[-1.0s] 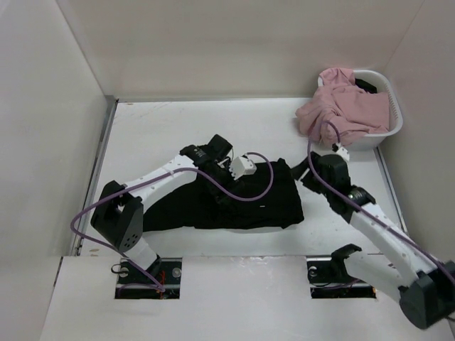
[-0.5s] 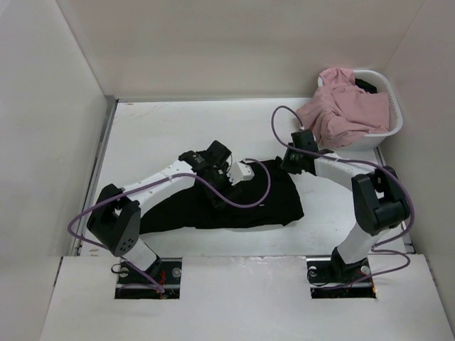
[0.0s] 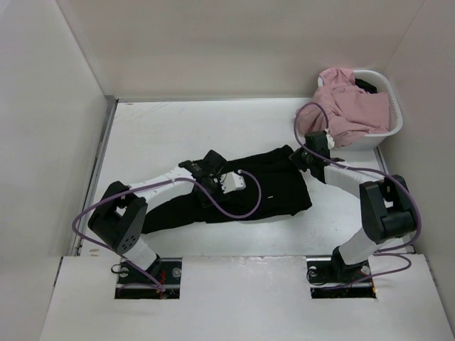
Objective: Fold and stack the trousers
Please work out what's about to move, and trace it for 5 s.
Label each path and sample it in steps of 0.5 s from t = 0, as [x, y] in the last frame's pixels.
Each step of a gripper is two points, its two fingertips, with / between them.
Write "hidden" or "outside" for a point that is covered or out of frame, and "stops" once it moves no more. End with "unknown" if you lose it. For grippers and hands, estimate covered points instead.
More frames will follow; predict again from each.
black trousers: [227, 193] [227, 193] [226, 193] [231, 189] [267, 178] [260, 181] [245, 186] [245, 184] [246, 178] [244, 173] [242, 172]
robot's left gripper: [208, 192]/[211, 204] [169, 166]/[179, 178] [137, 192]/[149, 202] [132, 186]/[145, 196] [170, 164]/[181, 175] [187, 164]/[198, 171] [171, 153]/[185, 159] [221, 192]/[227, 206] [205, 171]/[214, 185] [197, 165]/[207, 179] [131, 126]/[153, 132]
robot's right gripper: [289, 157]/[289, 157] [293, 149]/[310, 162] [289, 177]/[306, 188] [291, 182]/[293, 183] [301, 140]/[304, 140] [241, 176]/[246, 174] [228, 164]/[247, 163] [277, 192]/[294, 202] [280, 201]/[281, 202] [276, 184]/[291, 195] [321, 160]/[344, 171]

